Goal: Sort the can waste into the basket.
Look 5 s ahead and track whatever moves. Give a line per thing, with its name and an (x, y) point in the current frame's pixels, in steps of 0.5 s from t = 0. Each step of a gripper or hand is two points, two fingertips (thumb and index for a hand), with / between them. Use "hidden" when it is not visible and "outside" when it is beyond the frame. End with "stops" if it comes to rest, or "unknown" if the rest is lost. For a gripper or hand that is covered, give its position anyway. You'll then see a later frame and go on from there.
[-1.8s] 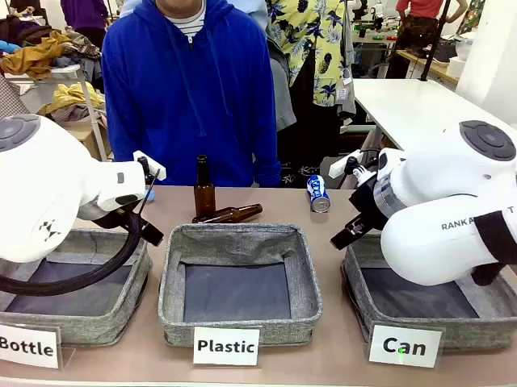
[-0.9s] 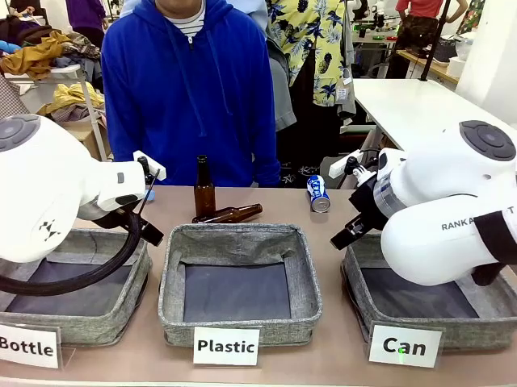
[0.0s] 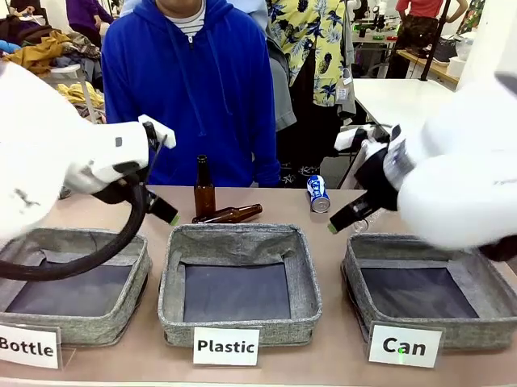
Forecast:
large clear plastic bottle: (376, 203) (376, 203) (376, 203) (376, 203) (367, 198) (350, 190) (319, 213) (280, 256) (240, 299) (234, 296) (234, 294)
hand on the right: outside (242, 157)/(244, 170) (281, 137)/(284, 149) (334, 165)/(364, 176) (347, 189)/(390, 199) (339, 183)/(373, 192) (313, 194)/(339, 202) (273, 216)/(294, 225) (234, 239)/(248, 248) (241, 202)/(251, 213) (246, 155)/(246, 169)
robot's left gripper: (174, 222)/(144, 203) (119, 180)/(104, 174) outside outside outside outside (9, 144)/outside (19, 157)/outside (23, 160)/outside (52, 161)/(42, 147) (77, 176)/(69, 163)
robot's right gripper: (362, 213)/(331, 227) (416, 192)/(391, 185) outside outside outside stops

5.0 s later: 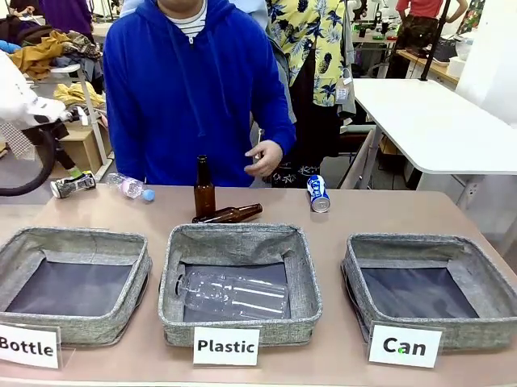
crushed black soda can: (73, 185) (73, 185) (73, 185) (74, 185) (71, 183) (50, 158) (15, 144) (5, 161) (12, 185) (20, 208) (19, 208)
brown glass bottle: (226, 215) (226, 215) (226, 215) (226, 215) (226, 215) (226, 215) (226, 215) (226, 215) (226, 215) (226, 215) (208, 213)
hand on the left: outside outside outside outside outside outside (152, 177)/(148, 186) (165, 182)/(162, 194) (187, 190)/(187, 206) (209, 198)/(211, 218) (199, 199)/(200, 221)
robot's left gripper: (77, 176)/(69, 163) (79, 184)/(71, 170) (80, 188)/(73, 176) (81, 191)/(76, 182) (77, 190)/(75, 185) (65, 170)/(63, 167) (2, 144)/(7, 139) outside outside outside/(11, 219) (85, 230)/(94, 215)

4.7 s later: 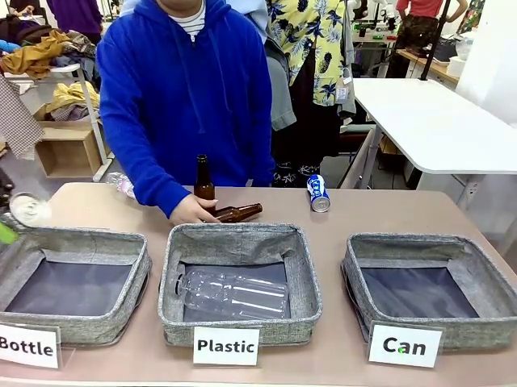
crushed black soda can: (23, 218) (16, 201) (10, 185) (3, 168) hidden hidden hidden (19, 151) (197, 151) (371, 159) (459, 210)
brown glass bottle: (226, 215) (195, 211) (165, 207) (134, 202) (93, 234) (53, 266) (36, 279) (36, 279) (36, 279) (36, 279) hidden
hand on the left: (217, 202)/(221, 223) (187, 197)/(186, 220) (156, 193)/(152, 217) (126, 189)/(118, 214) (95, 217)/(73, 236) (64, 244)/(28, 258) (87, 169)/(74, 178) (135, 177)/(127, 185) outside outside outside
robot's left gripper: (21, 238)/(34, 223) (116, 223)/(125, 209) (136, 205)/(144, 191) outside outside outside outside outside (239, 163)/(238, 143) (421, 149)/(415, 135) (475, 236)/(469, 224)

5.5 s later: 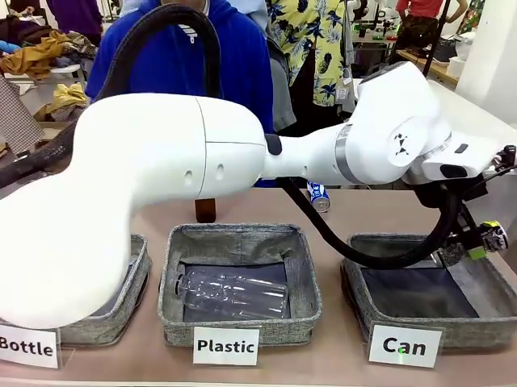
crushed black soda can: (470, 244) (466, 285) (434, 299) (399, 290) (389, 285) stops
small plastic bottle with blue cap: hidden (130, 187) (131, 187) (133, 163) (136, 148) hidden (230, 248) (230, 273) stops
hand on the left: outside outside (140, 179)/(126, 196) (138, 159)/(128, 174) (139, 148)/(131, 160) outside (226, 216)/(222, 235) (212, 196)/(205, 209) (178, 170)/(175, 181) (155, 164)/(154, 173) outside
robot's left gripper: (481, 256)/(475, 245) (486, 257)/(475, 235) (486, 248)/(472, 212) (473, 240)/(456, 203) (471, 185)/(453, 146) outside outside/(515, 205) outside/(504, 184) (402, 140)/(368, 123) (201, 114)/(182, 122) (47, 146)/(53, 169)
robot's right gripper: outside outside outside outside outside outside outside outside outside (458, 185)/(456, 150) (398, 158)/(398, 114)

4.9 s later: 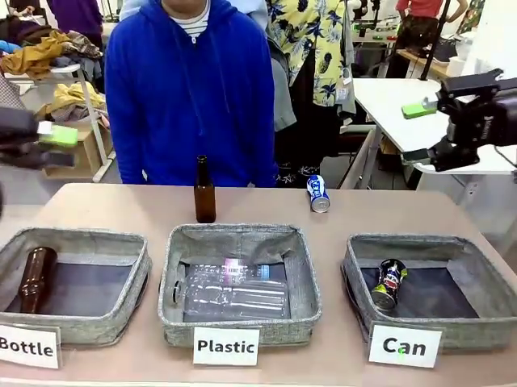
brown glass bottle: (204, 192) (204, 192) (204, 192) (204, 192) (200, 191) (178, 184) (155, 178) (108, 215) (79, 269) (76, 276) (74, 276)
hand on the left: outside outside outside outside (213, 191)/(210, 215) (193, 186)/(187, 209) (174, 181)/(164, 202) (126, 213)/(109, 234) (100, 261)/(63, 277) (101, 264)/(54, 281) (107, 219)/(78, 236)
robot's left gripper: (68, 142)/(70, 162) (22, 161)/(34, 188) (28, 153)/(38, 179) (28, 155)/(38, 181) (28, 156)/(38, 182) (28, 156)/(37, 182) (28, 156)/(37, 182) outside outside outside outside
robot's right gripper: (399, 159)/(400, 115) (399, 159)/(399, 115) (398, 159)/(398, 115) (395, 162)/(393, 120) (352, 151)/(320, 128) (376, 162)/(339, 146) (364, 166)/(328, 155) (330, 176)/(301, 169) (332, 192)/(303, 188) (329, 199)/(308, 197) (318, 202)/(316, 202)

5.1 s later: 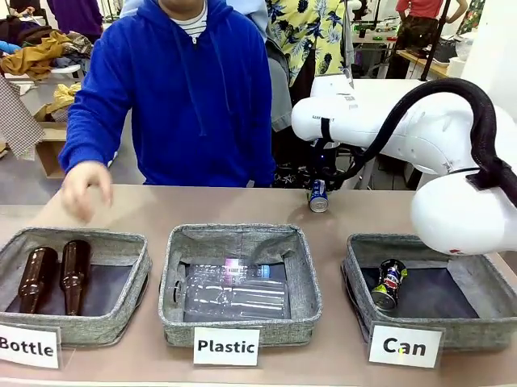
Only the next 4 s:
crushed black soda can: (389, 285) (389, 285) (389, 285) (389, 285) (389, 285) (383, 283) (373, 281) stops
blue and white can: (318, 193) (317, 173) (350, 153) (406, 187) (435, 258) (431, 265) (423, 284) (430, 286) (432, 286)
hand on the left: (108, 204)/(86, 220) (157, 136)/(157, 143) (158, 168)/(158, 178) outside outside outside outside outside outside
robot's left gripper: outside outside (98, 172)/(100, 190) (133, 200)/(128, 215) (132, 190)/(127, 205) stops
robot's right gripper: (321, 202)/(314, 201) (322, 181)/(309, 178) (361, 165)/(349, 165) (416, 203)/(408, 211) (441, 274)/(435, 279) (435, 247)/(424, 252) (441, 236)/(422, 244) (420, 224)/(408, 211) (414, 170)/(432, 122)

